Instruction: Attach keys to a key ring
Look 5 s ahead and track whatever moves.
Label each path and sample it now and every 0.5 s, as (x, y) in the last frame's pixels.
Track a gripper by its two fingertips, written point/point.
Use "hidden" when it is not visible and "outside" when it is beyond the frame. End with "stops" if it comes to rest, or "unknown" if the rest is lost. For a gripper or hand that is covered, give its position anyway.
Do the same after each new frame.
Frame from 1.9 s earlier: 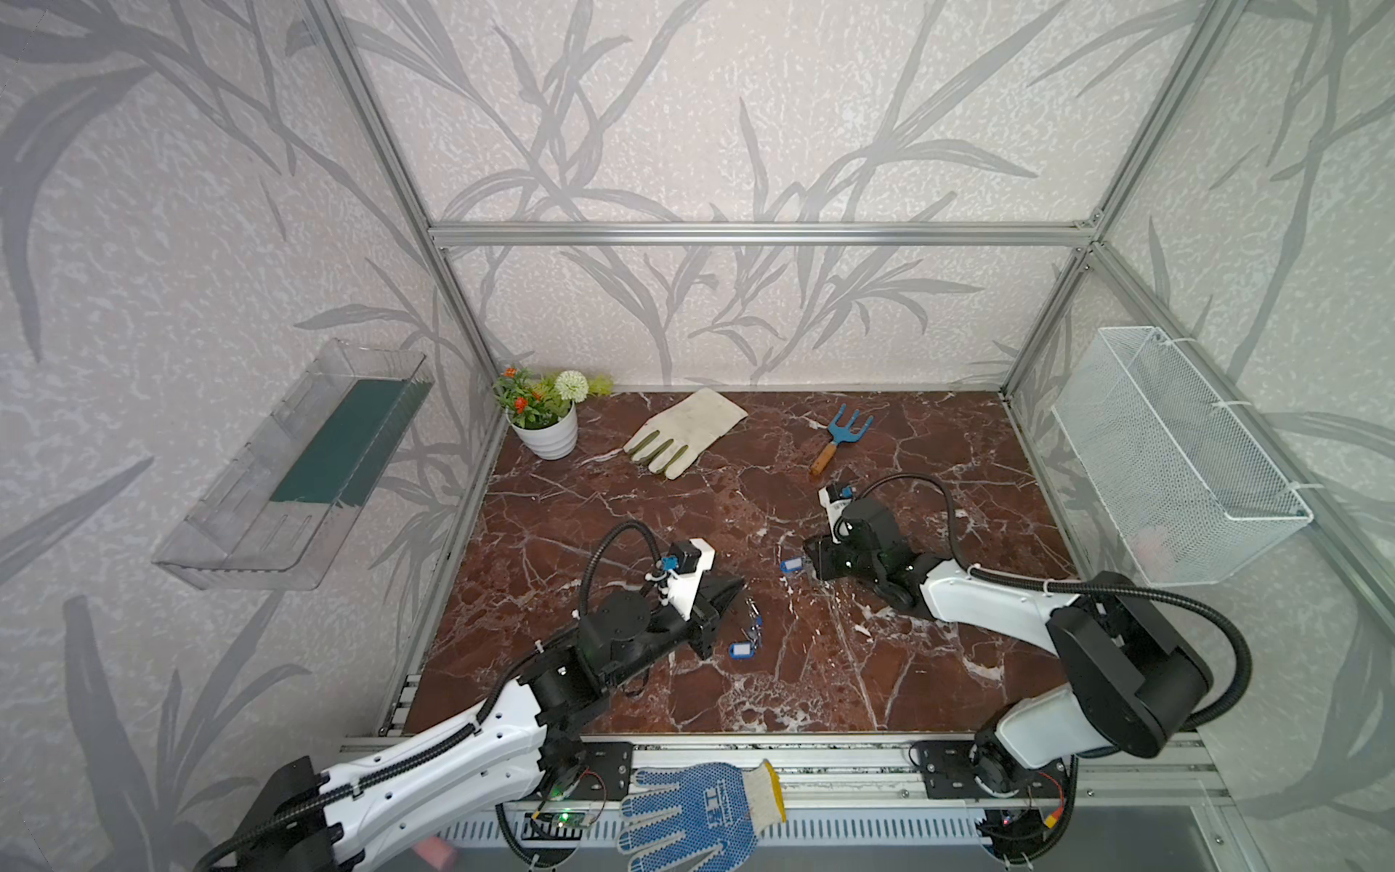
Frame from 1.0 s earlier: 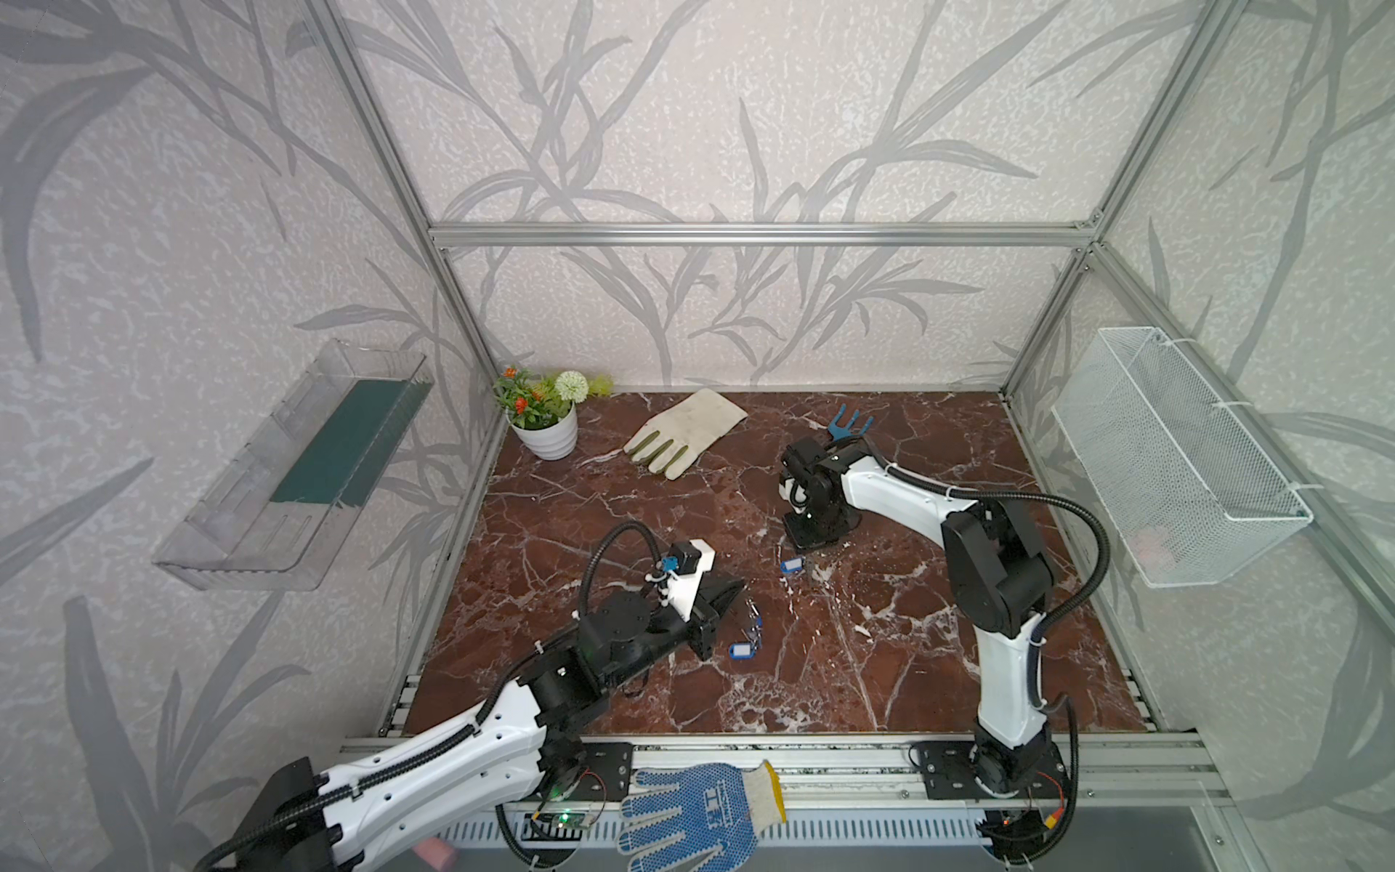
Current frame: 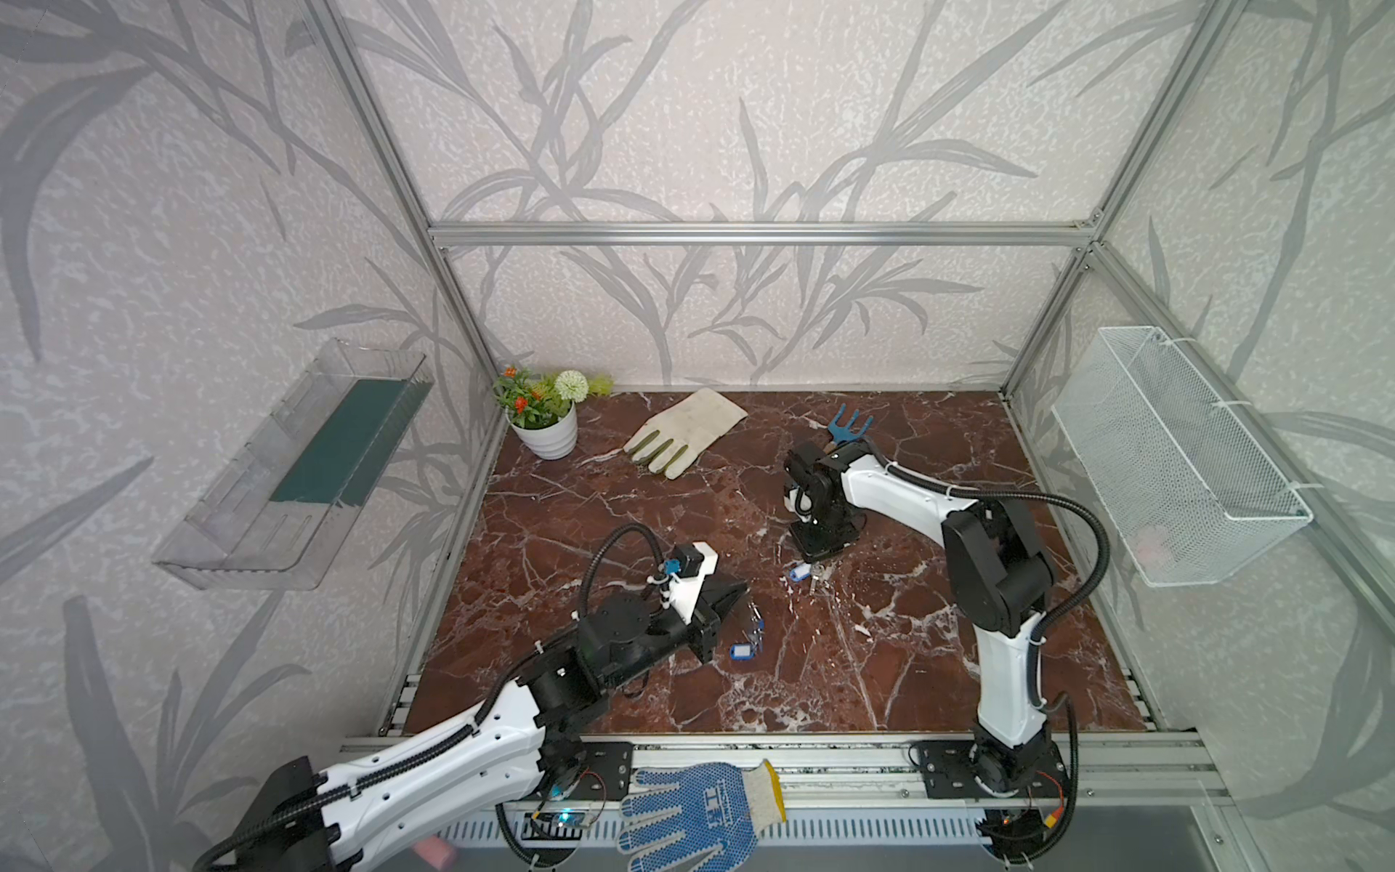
key with blue tag: (804, 569) (815, 584) (815, 603) stops
right gripper: (811, 560)/(815, 560) (822, 574)/(826, 574) (820, 589)/(824, 589) (806, 598)/(812, 598) stops

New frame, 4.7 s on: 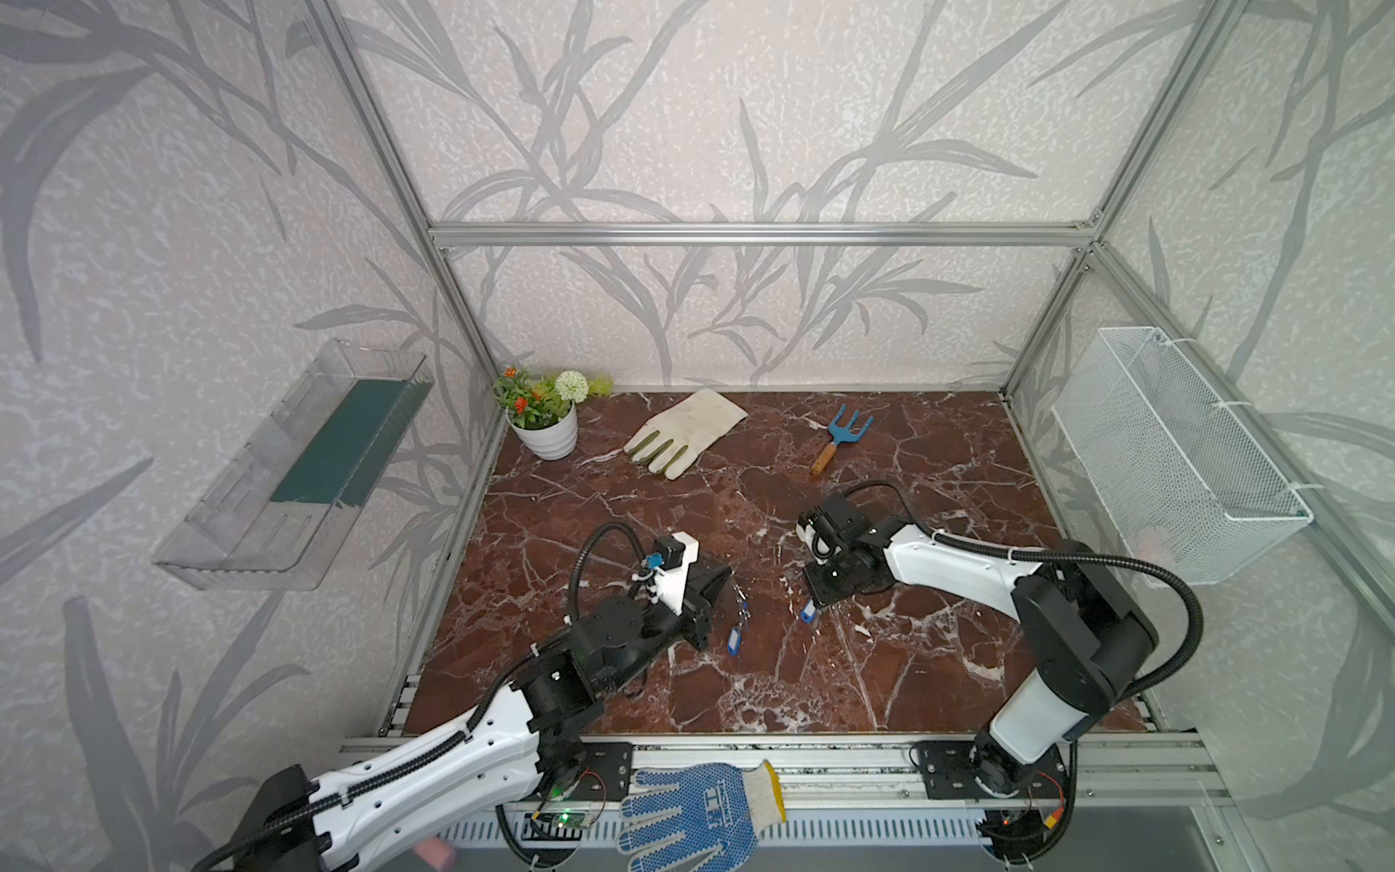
key with blue tag: (811, 608) (807, 605) (808, 572) hidden hidden hidden hidden hidden (837, 593) (838, 633) (813, 626)
right gripper: (813, 602)/(817, 604) (806, 594)/(810, 598) (810, 569)/(814, 573) (816, 571)/(820, 576) (823, 580)/(827, 585) (840, 597)/(844, 601) (848, 605)/(852, 610) (853, 604)/(857, 609) (841, 589)/(845, 593) (843, 625)/(847, 625) (817, 613)/(822, 613)

